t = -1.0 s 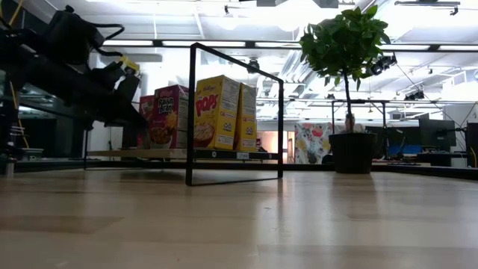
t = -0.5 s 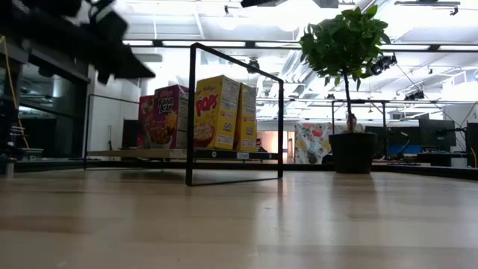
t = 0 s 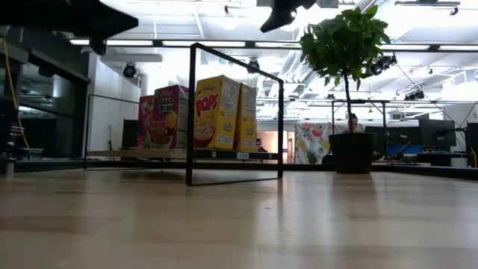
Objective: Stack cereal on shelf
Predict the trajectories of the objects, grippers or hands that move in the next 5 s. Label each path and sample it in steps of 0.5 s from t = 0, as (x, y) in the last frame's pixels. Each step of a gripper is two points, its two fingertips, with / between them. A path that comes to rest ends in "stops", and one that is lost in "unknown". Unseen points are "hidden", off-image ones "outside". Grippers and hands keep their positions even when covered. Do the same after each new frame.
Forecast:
robot's left gripper: (139, 24)/(139, 24) (112, 25)/(112, 25) (109, 32)/(109, 32) (112, 36)/(112, 36) (112, 36)/(112, 36) (112, 39)/(112, 39) (119, 56)/(119, 56) (124, 60)/(123, 60) stops
robot's right gripper: (271, 16)/(262, 30) (292, 9)/(292, 11) (333, 27)/(333, 27) (345, 53)/(345, 53) (353, 86)/(353, 86) (371, 73)/(371, 73) (371, 79)/(371, 79) (370, 85)/(370, 85) stops

